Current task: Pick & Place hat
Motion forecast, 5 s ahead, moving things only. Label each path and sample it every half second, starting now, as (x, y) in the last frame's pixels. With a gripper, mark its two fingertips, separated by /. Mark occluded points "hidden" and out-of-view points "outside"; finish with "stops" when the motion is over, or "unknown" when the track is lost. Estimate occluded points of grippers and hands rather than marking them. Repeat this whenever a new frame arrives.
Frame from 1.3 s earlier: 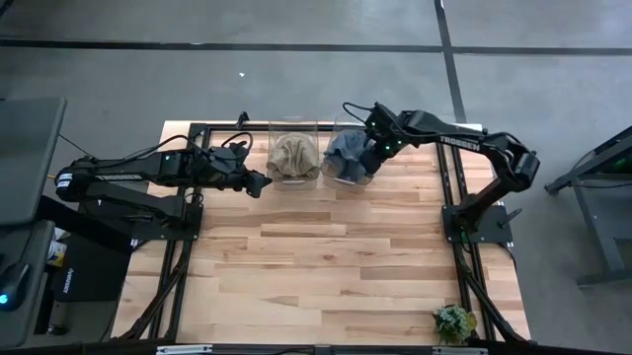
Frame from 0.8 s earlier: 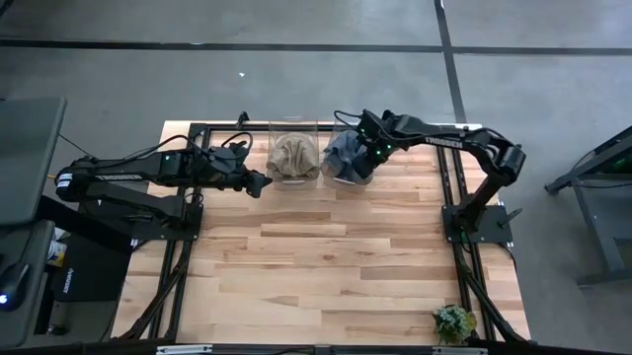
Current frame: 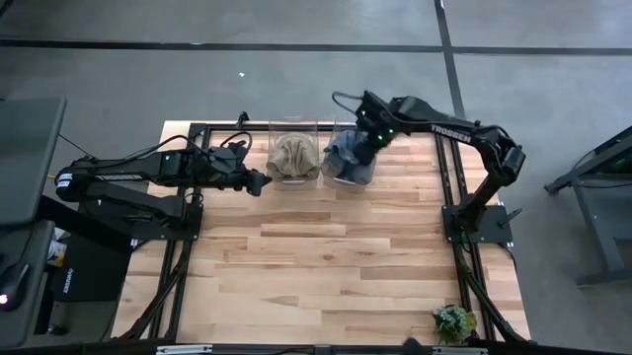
robot's left gripper: (265, 175)/(272, 178) (264, 171)/(271, 172) (264, 171)/(271, 171) (264, 170)/(272, 171) (257, 183)/(262, 184) (241, 187)/(239, 187) (244, 196)/(241, 197) (246, 196)/(244, 195) (248, 197)/(248, 197) stops
robot's right gripper: (370, 149)/(370, 149) (350, 142)/(350, 142) (355, 152)/(355, 152) (362, 145)/(362, 145) (355, 165)/(355, 165) (369, 176)/(369, 176) (396, 171)/(396, 171) (399, 181)/(399, 181) (391, 195)/(391, 195) stops

